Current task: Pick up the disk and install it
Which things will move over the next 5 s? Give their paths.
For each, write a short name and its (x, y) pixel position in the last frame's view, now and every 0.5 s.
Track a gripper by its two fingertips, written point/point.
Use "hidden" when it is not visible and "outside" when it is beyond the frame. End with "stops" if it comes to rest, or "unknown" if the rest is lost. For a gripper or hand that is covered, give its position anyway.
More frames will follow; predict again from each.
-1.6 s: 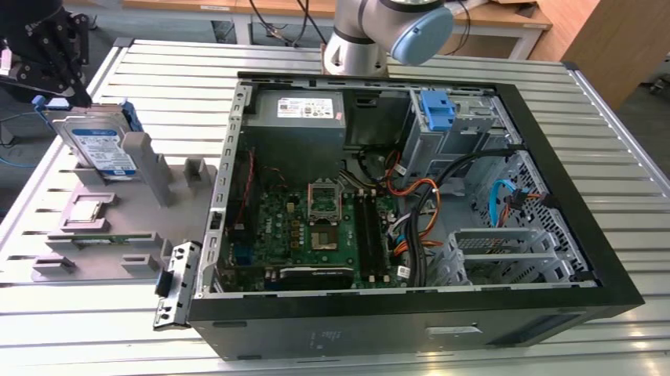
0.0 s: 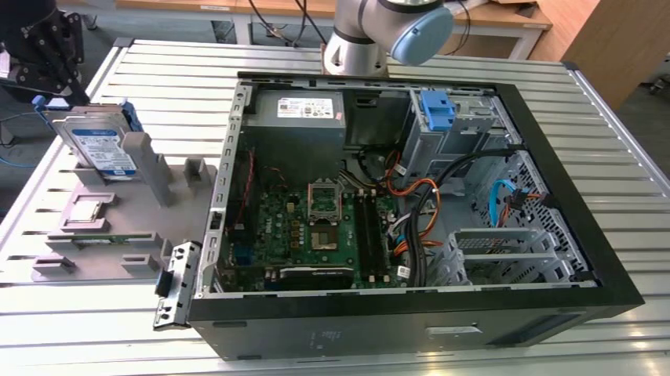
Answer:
gripper: (83, 111)/(83, 111) (83, 111)/(83, 111) (83, 111)/(83, 111) (83, 111)/(83, 111) (83, 111)/(83, 111) (83, 111)/(83, 111) (85, 110)/(82, 113) (88, 104)/(79, 118) (91, 97)/(73, 123) (92, 96)/(72, 125) (93, 99)/(74, 129)

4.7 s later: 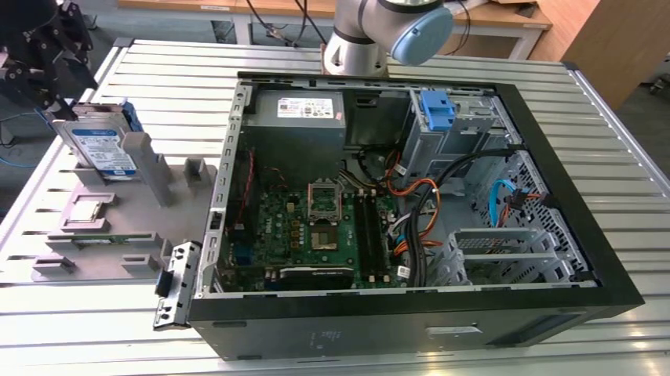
gripper: (92, 97)/(73, 126) (94, 101)/(75, 130) (96, 105)/(77, 134) (98, 109)/(79, 138) (100, 113)/(81, 143) (101, 114)/(82, 143) stops

